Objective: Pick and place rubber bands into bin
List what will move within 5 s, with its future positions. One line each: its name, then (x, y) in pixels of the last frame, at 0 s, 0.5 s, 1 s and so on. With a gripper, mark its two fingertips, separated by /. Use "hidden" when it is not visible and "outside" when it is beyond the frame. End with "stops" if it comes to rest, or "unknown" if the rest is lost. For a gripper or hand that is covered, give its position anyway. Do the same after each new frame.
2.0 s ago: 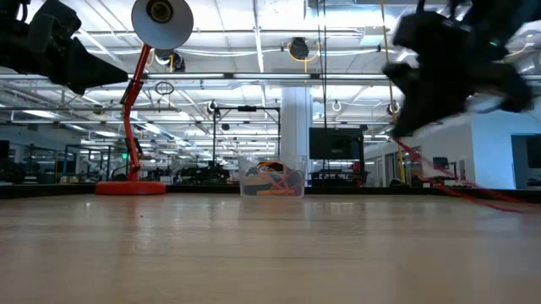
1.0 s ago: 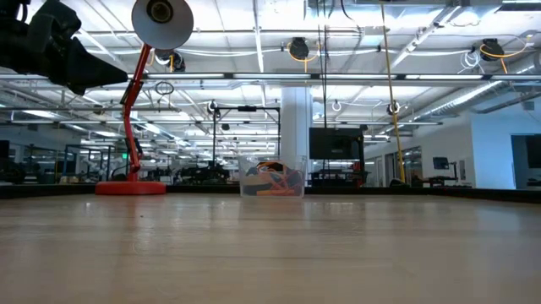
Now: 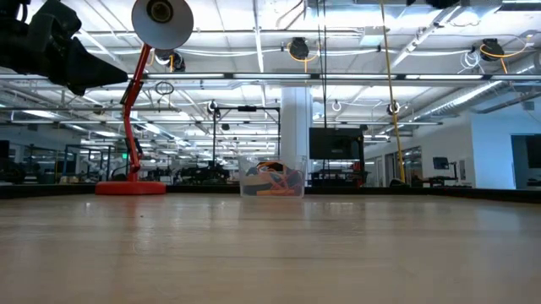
red rubber band: (292, 14) (273, 84) (267, 131) (270, 157) (270, 163) (270, 167) stops
robot's right gripper: outside (276, 62)/(276, 62) (267, 105)/(267, 105) (276, 141)/(276, 141) (278, 145)/(279, 145) (271, 120)/(277, 120) (302, 32)/(306, 38) (389, 63)/(390, 74) (521, 142)/(529, 146) outside outside

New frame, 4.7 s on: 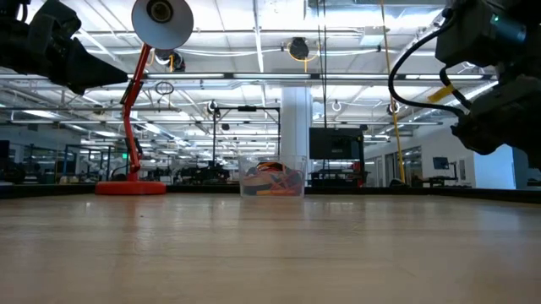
green rubber band: hidden hidden hidden hidden (380, 62) (374, 30) (347, 30) (309, 64) (271, 98) (273, 147) (276, 167)
robot's right gripper: outside outside outside outside (399, 96)/(399, 96) (378, 16)/(378, 16) outside outside (274, 86)/(274, 86) (273, 142)/(273, 142) (277, 158)/(277, 158)

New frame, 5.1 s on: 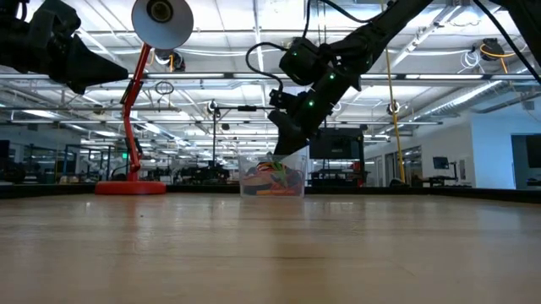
green rubber band: (277, 170) (281, 183) stops
robot's right gripper: (277, 158)/(277, 158) (275, 153)/(279, 153) (304, 29)/(303, 38) (383, 15)/(384, 28) outside outside (482, 100)/(508, 139) (536, 94)/(539, 109) outside outside outside

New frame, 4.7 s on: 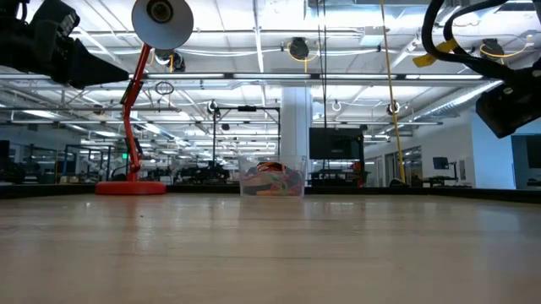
black rubber band: hidden hidden hidden hidden hidden hidden (368, 4) (283, 85) (275, 149) (276, 166) (276, 168)
robot's right gripper: outside outside outside outside (490, 121)/(490, 121) outside outside (278, 88)/(278, 88) (272, 152)/(272, 152) (274, 169)/(274, 169) (272, 161)/(276, 162)

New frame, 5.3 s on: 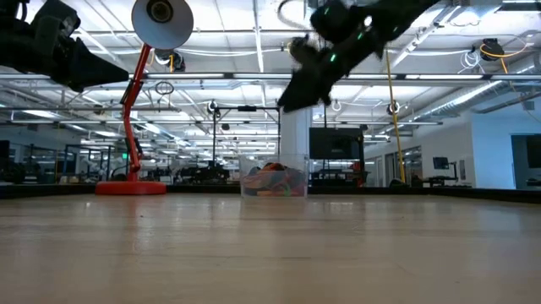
robot's left gripper: (130, 78)/(129, 76) (129, 80)/(130, 78) (129, 81)/(130, 79) (129, 81)/(130, 79) (126, 93)/(126, 92) (128, 84)/(128, 81) (133, 73)/(132, 70) (138, 82)/(137, 79) stops
robot's right gripper: (278, 111)/(283, 115) (352, 37)/(353, 47) (384, 45)/(380, 58) (393, 67)/(391, 78) (395, 87)/(394, 97) (395, 97)/(395, 106) (395, 97)/(395, 107) (395, 97)/(395, 107) (396, 95)/(395, 104) (404, 96)/(404, 104) (404, 96)/(404, 103)

